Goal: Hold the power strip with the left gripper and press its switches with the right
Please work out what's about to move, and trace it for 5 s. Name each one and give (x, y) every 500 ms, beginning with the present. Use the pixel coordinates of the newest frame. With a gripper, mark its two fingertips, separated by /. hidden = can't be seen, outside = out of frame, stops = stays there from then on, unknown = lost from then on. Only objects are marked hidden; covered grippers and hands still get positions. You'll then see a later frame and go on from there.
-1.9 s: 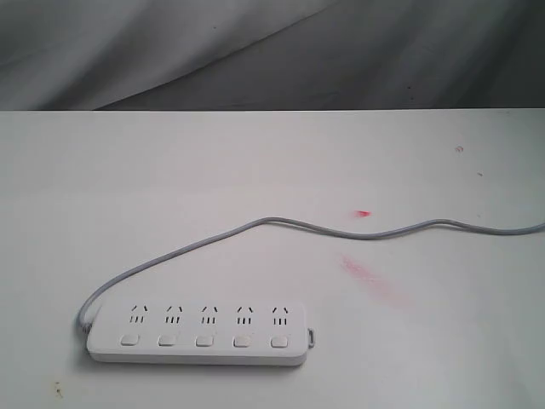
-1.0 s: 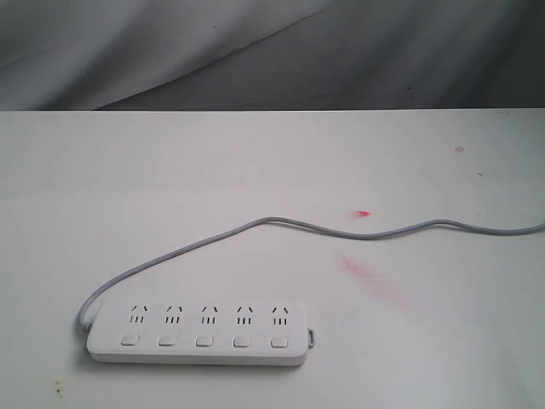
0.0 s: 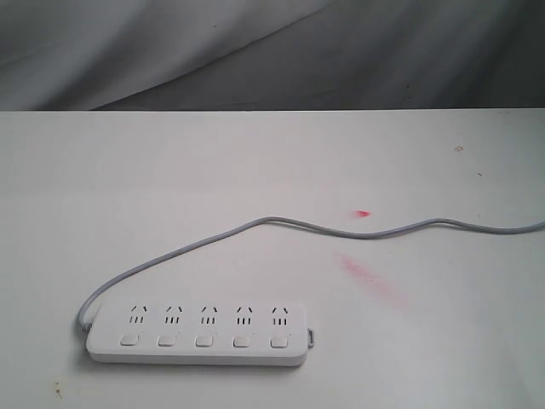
robot's left gripper: outside outside outside outside outside outside outside outside (21, 237)/(9, 303) (37, 247)/(18, 317) (78, 268)/(49, 341)

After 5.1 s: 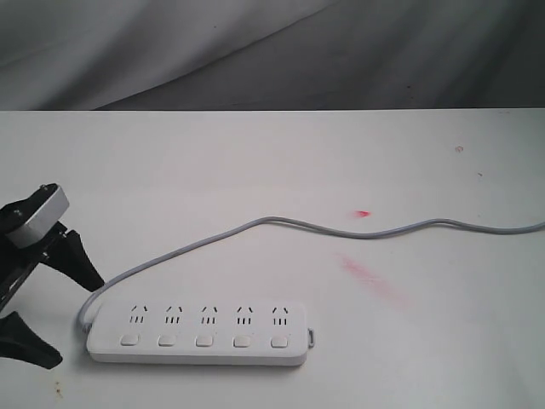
robot's left gripper: (84, 278)/(54, 351) (106, 293)/(85, 360) (107, 282)/(92, 349) (105, 297)/(94, 346) (105, 297)/(94, 346) (103, 299)/(92, 348) stops
robot's right gripper: outside outside outside outside outside outside outside outside outside (528, 97)/(528, 97) (341, 164)/(353, 147)

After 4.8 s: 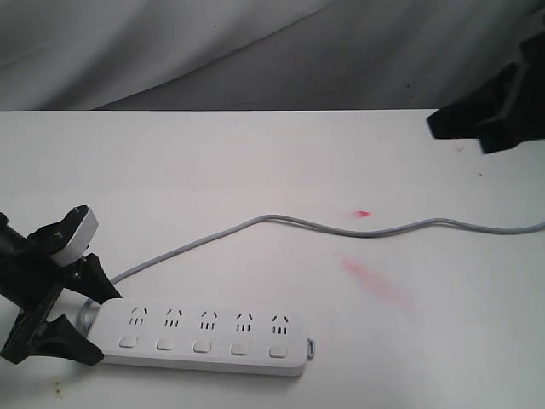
robot's right gripper: (427, 131)/(427, 131) (254, 221)/(282, 172) (165, 274)/(198, 221) (103, 326)/(132, 266) (112, 335)/(139, 275) (117, 336)/(141, 277) (117, 336)/(141, 276) (113, 323)/(138, 264) (114, 330)/(140, 273) (136, 325)/(159, 266) (147, 342)/(168, 284)

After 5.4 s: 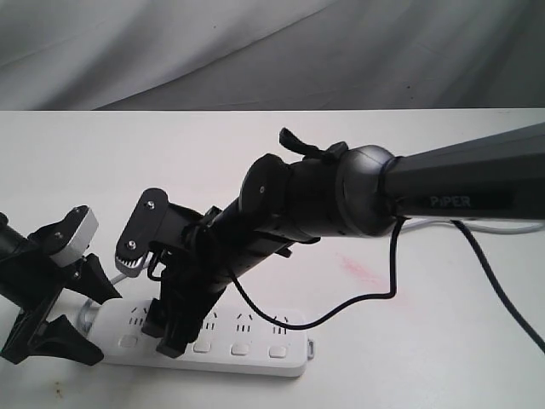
robot's right gripper: (146, 334)/(167, 276) (138, 307)/(161, 251) (154, 331)/(176, 276) (194, 328)/(217, 275) (187, 340)/(211, 288) (184, 343)/(206, 289) (192, 346)/(213, 292) (192, 303)/(216, 250) (223, 333)/(245, 282) stops

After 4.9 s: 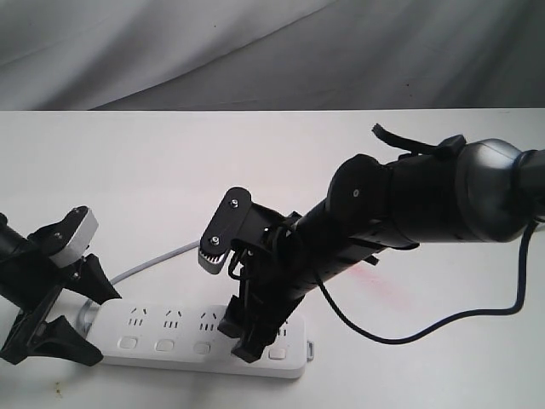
robot's right gripper: (223, 333)/(244, 283) (220, 322)/(241, 270) (230, 335)/(250, 283) (271, 324)/(293, 274) (268, 342)/(291, 293) (263, 332)/(286, 283) (269, 357)/(293, 310) (266, 312)/(290, 263) (280, 169)/(313, 122) outside outside

